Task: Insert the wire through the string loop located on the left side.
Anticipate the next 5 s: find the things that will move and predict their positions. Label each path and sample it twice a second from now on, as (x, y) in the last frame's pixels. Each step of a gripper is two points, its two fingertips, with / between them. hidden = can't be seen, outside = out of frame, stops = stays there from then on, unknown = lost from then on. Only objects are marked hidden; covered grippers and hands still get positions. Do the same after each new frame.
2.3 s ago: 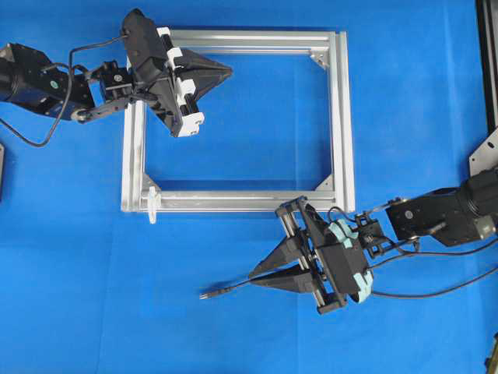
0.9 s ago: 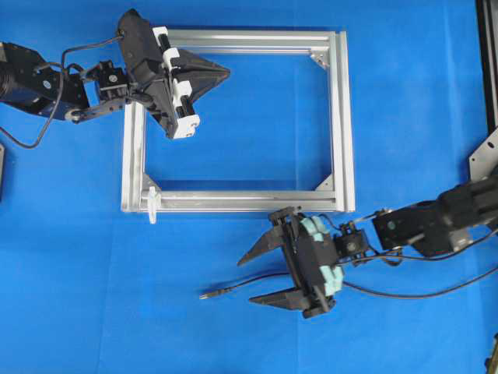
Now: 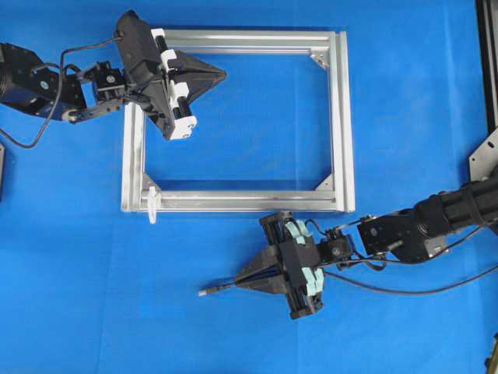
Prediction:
black wire with plug: (349, 281) (349, 283) (349, 279) (349, 278) (349, 278) (349, 278) (349, 278) (347, 268) (345, 249) (341, 236) (334, 238)
robot's right gripper: (240, 286)/(239, 283) (239, 285)/(239, 285) (244, 282)/(244, 282) (245, 282)/(244, 282) (245, 282)/(244, 281) (245, 282)/(244, 281) (245, 282)/(244, 282) (238, 257)/(238, 256) (234, 221)/(234, 220) (234, 211)/(234, 211) (210, 206)/(210, 205)

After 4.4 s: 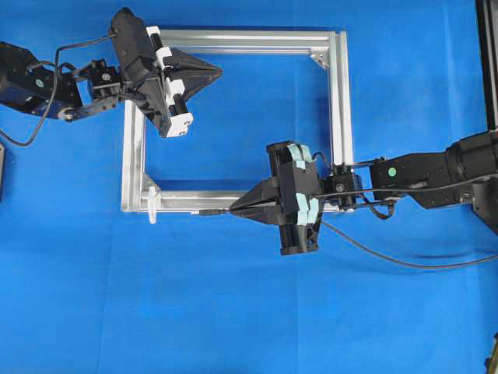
black wire with plug: (343, 235) (336, 238) (328, 240) (328, 240) (328, 240) (328, 240) (326, 240) (323, 241) (314, 243) (306, 243) (306, 243)
robot's right gripper: (235, 212)/(235, 211) (218, 209)/(218, 209) (206, 203)/(206, 203) (206, 203)/(206, 202) (206, 203)/(206, 202) (206, 203)/(206, 203) (206, 203)/(206, 202) (197, 203)/(197, 203) (172, 205)/(172, 205) (160, 203)/(160, 203) (159, 203)/(159, 203)

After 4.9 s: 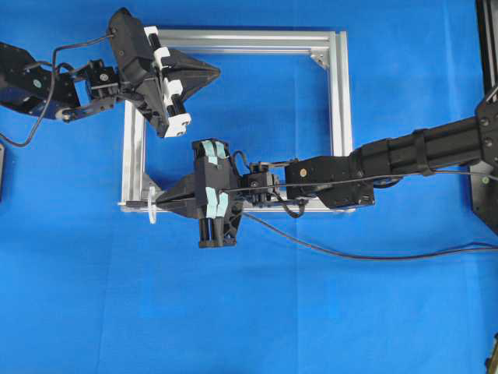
robot's left gripper: (219, 71)/(220, 74) (171, 84)/(172, 88) (116, 96)/(117, 100) (119, 138)/(120, 142) (112, 197)/(111, 201) (118, 185)/(111, 217) (123, 175)/(111, 231) (143, 184)/(134, 236) (144, 185)/(135, 236) (144, 185)/(135, 236) (142, 201)/(141, 209)

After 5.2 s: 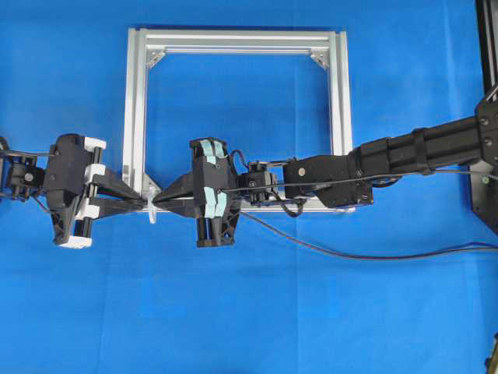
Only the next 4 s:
black wire with plug: (304, 243) (304, 243) (302, 243) (287, 244) (277, 250) (272, 252) (279, 249) (287, 247) (287, 247)
robot's left gripper: (142, 201)/(141, 208) (142, 201)/(141, 209) (141, 201)/(140, 208) (113, 199)/(112, 206) (75, 200)/(73, 207) (74, 202)/(73, 209) (75, 186)/(69, 230) (75, 179)/(67, 224) (71, 162)/(62, 209)
robot's right gripper: (157, 202)/(157, 202) (157, 206)/(157, 198) (158, 231)/(159, 177) (158, 235)/(160, 180) (159, 235)/(160, 180) (159, 236)/(160, 181) (159, 237)/(160, 182) (159, 234)/(159, 176) (158, 227)/(157, 164)

